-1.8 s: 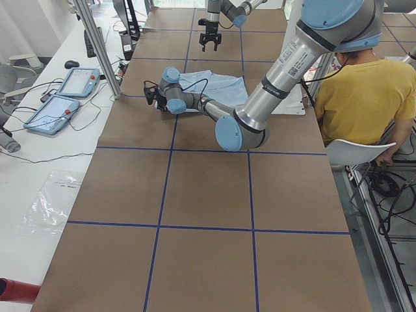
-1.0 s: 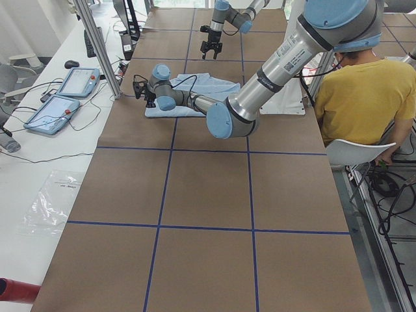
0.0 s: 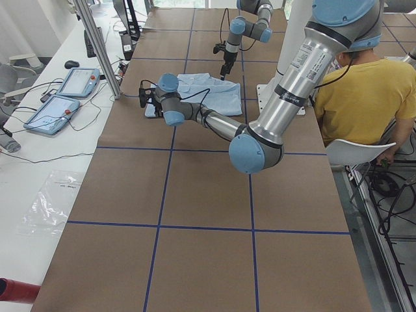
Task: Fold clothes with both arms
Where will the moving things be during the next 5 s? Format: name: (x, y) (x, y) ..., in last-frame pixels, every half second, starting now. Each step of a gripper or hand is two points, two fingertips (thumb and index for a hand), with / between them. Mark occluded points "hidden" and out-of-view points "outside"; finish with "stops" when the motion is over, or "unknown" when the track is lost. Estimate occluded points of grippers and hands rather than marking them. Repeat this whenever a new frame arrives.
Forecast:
person's left hand: (392, 163)/(380, 166) (390, 162)/(379, 164) (388, 161)/(378, 164) (388, 163)/(377, 166) (387, 165)/(377, 168) (386, 166)/(376, 169) (385, 165)/(375, 168) stops
robot's right gripper: (228, 84)/(229, 75) (231, 90)/(226, 80) (232, 88)/(227, 79) (231, 75)/(226, 66) (233, 69)/(229, 60) (227, 78)/(223, 68) (219, 86)/(216, 76) (214, 82)/(211, 72) (216, 69)/(214, 59) (219, 72)/(221, 63) (225, 79)/(233, 73)

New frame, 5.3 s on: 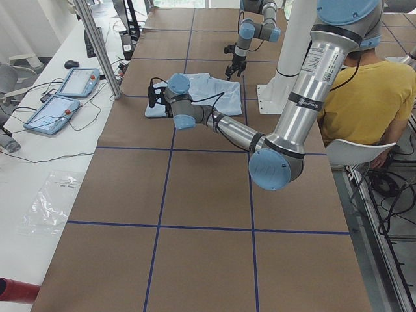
robot's left gripper: (166, 112)/(166, 104) (166, 113)/(166, 105) (166, 113)/(166, 104) (166, 112)/(166, 104) (166, 111)/(166, 103) (166, 111)/(166, 103) (176, 109)/(175, 101) (211, 110)/(208, 103) (235, 115)/(231, 109) (241, 117)/(238, 111) (242, 116)/(238, 111)
robot's right gripper: (229, 81)/(240, 78) (231, 82)/(241, 81) (230, 84)/(241, 83) (230, 86)/(240, 84) (233, 86)/(238, 86) (235, 86)/(235, 86) (236, 84)/(236, 84) stops

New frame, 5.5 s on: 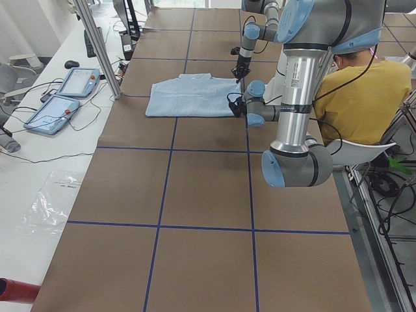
light blue shirt: (196, 96) (195, 96) (194, 96) (191, 96) (186, 96) (183, 96) (180, 96) stops
robot's left gripper: (240, 112)/(240, 112) (244, 101)/(244, 101) (242, 87)/(242, 87) (209, 86)/(209, 86) (176, 99)/(176, 99) (160, 107)/(160, 107) (157, 107)/(157, 107) (154, 108)/(154, 108) (150, 110)/(149, 108) (145, 114)/(143, 107) (152, 123)/(152, 115)
robot's right gripper: (237, 83)/(237, 83) (240, 79)/(240, 79) (234, 70)/(234, 70) (206, 70)/(206, 70) (182, 80)/(182, 80) (169, 83)/(169, 83) (166, 82)/(166, 82) (166, 82)/(166, 82) (162, 82)/(166, 81) (156, 73)/(167, 69) (164, 54)/(173, 49)

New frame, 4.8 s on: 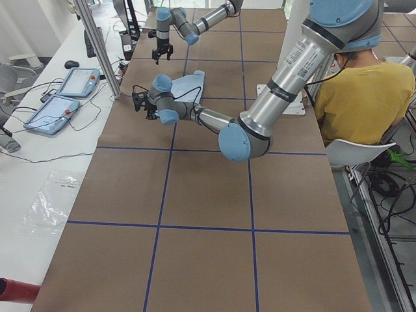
robot's left gripper: (149, 119)/(147, 111) (156, 131)/(157, 122) (153, 151)/(157, 142) (151, 174)/(157, 165) (162, 195)/(168, 186) (179, 196)/(186, 183) (183, 196)/(193, 177) (187, 203)/(195, 182) (185, 203)/(192, 181) (183, 205)/(191, 183) (182, 208)/(190, 186)
robot's right gripper: (159, 62)/(169, 58) (172, 42)/(179, 37) (189, 21)/(192, 17) (201, 15)/(203, 10) stops

